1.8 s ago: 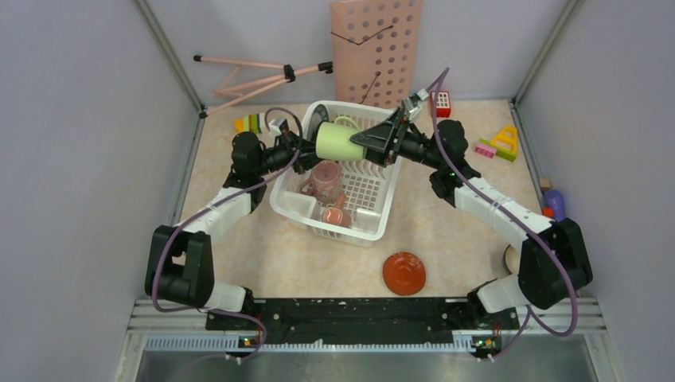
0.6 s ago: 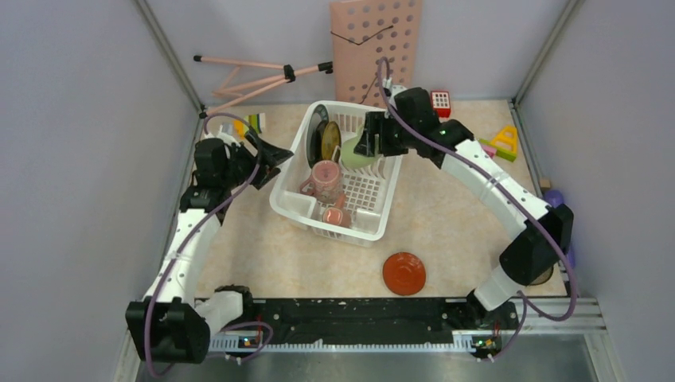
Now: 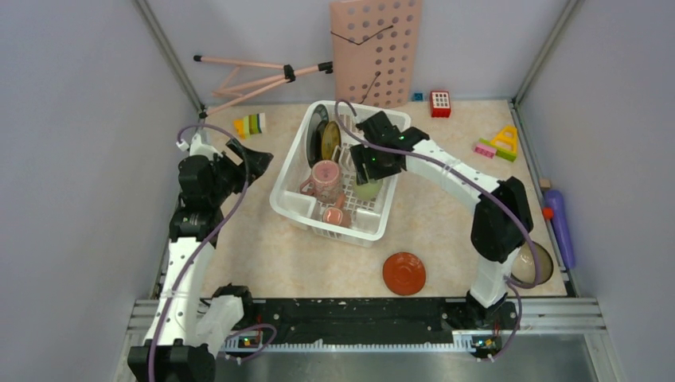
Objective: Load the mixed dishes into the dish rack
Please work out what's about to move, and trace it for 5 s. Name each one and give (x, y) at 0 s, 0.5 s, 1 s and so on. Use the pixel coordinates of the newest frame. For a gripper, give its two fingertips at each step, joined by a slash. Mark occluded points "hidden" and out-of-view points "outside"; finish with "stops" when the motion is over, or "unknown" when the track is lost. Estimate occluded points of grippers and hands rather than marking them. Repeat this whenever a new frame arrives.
light green mug: (367, 186) (359, 197) stops
red-orange saucer: (404, 273) (404, 273) (404, 273) (404, 273) (404, 273) (404, 273) (404, 273) (404, 254) (404, 228) (404, 202) (374, 181)
robot's left gripper: (254, 169)/(270, 155) (253, 171)/(270, 157) (255, 172)/(272, 160) (286, 177)/(304, 171) (285, 175)/(306, 171) (281, 184)/(302, 181) (281, 188)/(302, 185) (281, 188)/(302, 184) (284, 189)/(305, 186) (310, 186)/(323, 182) (324, 178)/(330, 174)
robot's right gripper: (361, 182)/(380, 176) (348, 197)/(372, 187) (348, 180)/(377, 169) (408, 164)/(439, 162) (425, 220)/(449, 226) (410, 257)/(428, 266) (411, 263)/(426, 272) (413, 269)/(424, 275) (422, 255)/(422, 256) (427, 204)/(428, 204) (392, 180)/(392, 180)

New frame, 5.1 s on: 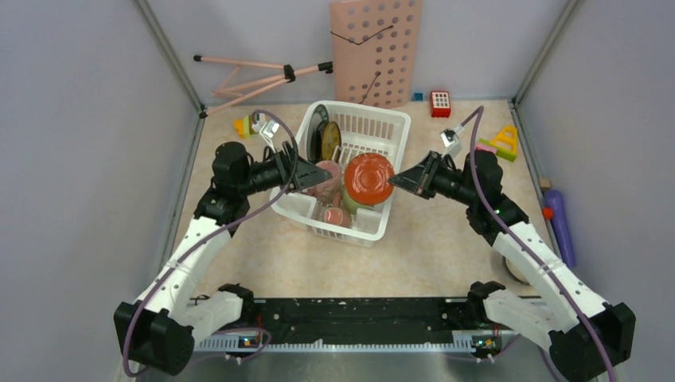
red-orange saucer: (369, 178) (357, 179) (348, 168) (347, 135) (339, 141) (337, 147) stops
teal bowl with beige interior: (527, 261) (527, 261) (527, 261) (527, 261) (527, 261) (527, 261) (527, 261) (527, 261) (527, 261) (523, 256) (512, 246)
robot's left gripper: (324, 178)/(331, 174) (334, 180)/(340, 175) (333, 168)/(333, 168) (333, 131)/(333, 131) (330, 133)/(330, 133) (331, 139)/(331, 139) (326, 134)/(341, 139) (334, 136)/(351, 139) (354, 175)/(372, 177) (357, 178)/(373, 179) (356, 182)/(372, 183)
robot's right gripper: (390, 178)/(390, 178) (375, 178)/(375, 178) (370, 165)/(384, 169) (415, 145)/(439, 156) (417, 152)/(444, 161) (412, 157)/(439, 164) (410, 170)/(439, 178) (448, 188)/(478, 205) (506, 217)/(527, 246) (507, 226)/(518, 248) (505, 223)/(505, 223)

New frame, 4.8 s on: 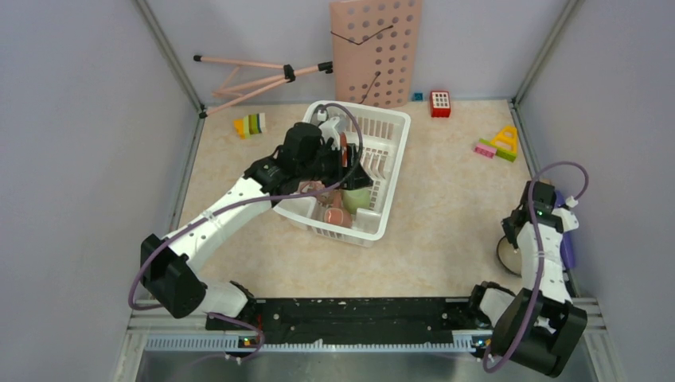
teal bowl with beige interior: (520, 254) (501, 233) (486, 219) (481, 214) (483, 215) (487, 219) (456, 165) (428, 139) (399, 113) (391, 101) (386, 94)
robot's left gripper: (356, 181)/(372, 182) (357, 180)/(373, 181) (356, 178)/(373, 178) (356, 178)/(373, 179) (355, 181)/(372, 182) (354, 181)/(370, 183) (346, 175)/(365, 178) (353, 146)/(358, 136) (373, 128)/(360, 106) (377, 107)/(358, 86) (378, 105)/(360, 86)
robot's right gripper: (509, 235)/(509, 235) (497, 210)/(497, 211) (483, 200)/(484, 202) (477, 188)/(490, 213) (467, 181)/(483, 204) (472, 205)/(472, 206) (451, 151)/(451, 151) (429, 117)/(428, 117) (404, 110)/(404, 110) (400, 91)/(399, 91) (394, 88)/(393, 89)

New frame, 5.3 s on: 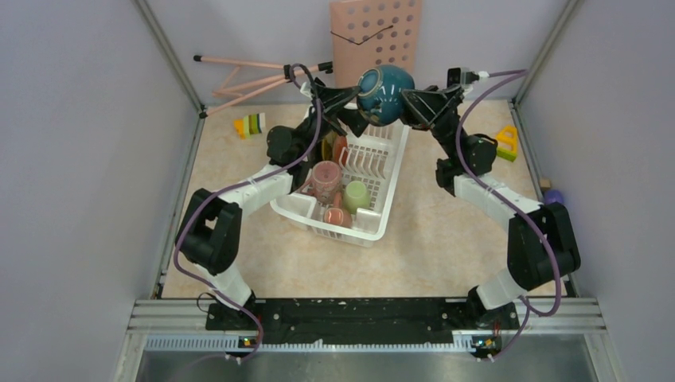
teal bowl with beige interior: (385, 95) (381, 119) (373, 143) (369, 168) (370, 172) (370, 172) (370, 172) (371, 168) (374, 152) (364, 140) (349, 148)
robot's left gripper: (378, 105)/(360, 88) (369, 124)/(365, 106) (358, 135)/(368, 122) (364, 121)/(364, 121) (326, 126)/(326, 126) (293, 161)/(294, 161) (288, 170)/(291, 169) (276, 186)/(289, 179) (273, 196)/(292, 182) (252, 211)/(273, 196) (270, 208)/(279, 202)
robot's right gripper: (401, 89)/(389, 90) (407, 105)/(402, 117) (401, 120)/(416, 135) (405, 128)/(424, 141) (363, 150)/(387, 152) (356, 172)/(367, 162) (359, 191)/(366, 181) (359, 184)/(360, 183) (363, 153)/(364, 152) (349, 139)/(350, 139) (347, 142)/(347, 142)

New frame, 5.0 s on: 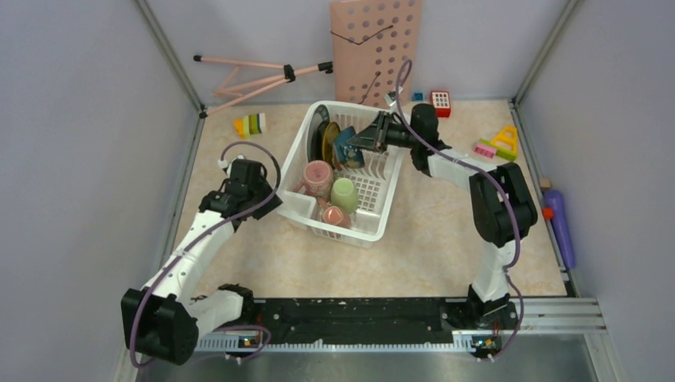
light green mug: (344, 194) (340, 192) (346, 186) (351, 185) stops
red-orange saucer: (340, 150) (340, 148) (359, 144) (369, 145) (375, 145) (381, 146) hidden hidden hidden hidden hidden
teal bowl with beige interior: (349, 148) (375, 151) (385, 164) (387, 160) (387, 153) (387, 145) stops
white dish rack: (341, 172) (336, 170) (349, 165) (358, 164) (364, 163) (371, 162) stops
large pink mug: (316, 179) (312, 175) (325, 165) (332, 162) (336, 160) (341, 157) stops
small salmon cup: (334, 215) (327, 212) (327, 203) (329, 199) (329, 196) stops
mustard yellow plate: (331, 140) (330, 140) (352, 135) (362, 135) (369, 134) (375, 134) hidden hidden hidden hidden hidden
large dark grey plate: (317, 135) (317, 131) (340, 124) (353, 122) (360, 121) (367, 120) stops
robot's left gripper: (271, 207)/(279, 202) (269, 198)/(272, 195) (275, 174)/(279, 173) (291, 152)/(295, 151) (274, 134)/(293, 134) (332, 134)/(360, 147) (363, 140)/(386, 158) (370, 145)/(388, 161) (370, 143)/(391, 161) (375, 144)/(392, 157) (369, 150)/(388, 165)
robot's right gripper: (347, 142)/(347, 142) (370, 145)/(371, 146) (380, 163)/(380, 164) (386, 165)/(386, 165) (391, 146)/(392, 147) (390, 133)/(390, 134) (390, 132)/(390, 132) (390, 132)/(390, 133) (391, 131)/(391, 132) (393, 131)/(392, 132) (404, 127)/(405, 140)

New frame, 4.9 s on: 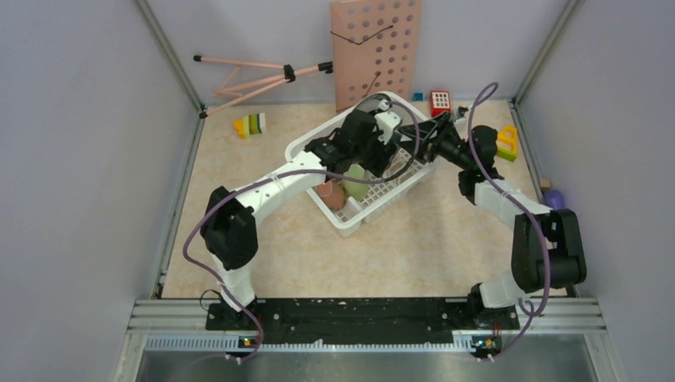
teal bowl with beige interior: (392, 146) hidden hidden hidden hidden hidden (388, 174) stops
robot's left gripper: (370, 149)/(388, 164) (378, 149)/(395, 166) (389, 146)/(402, 166) (386, 150)/(397, 171) (384, 152)/(395, 175) (388, 154)/(401, 179) (394, 153)/(410, 171) (335, 118)/(362, 124) (220, 173)/(249, 160) (219, 194)/(246, 181) (225, 186)/(249, 178)
robot's right gripper: (400, 128)/(400, 141) (434, 131)/(437, 144) (455, 133)/(461, 146) (457, 135)/(464, 148) (455, 135)/(463, 150) (454, 135)/(462, 149) (453, 136)/(460, 150) (447, 144)/(462, 156) (464, 163)/(490, 170) (461, 177)/(490, 182) (454, 184)/(483, 188)

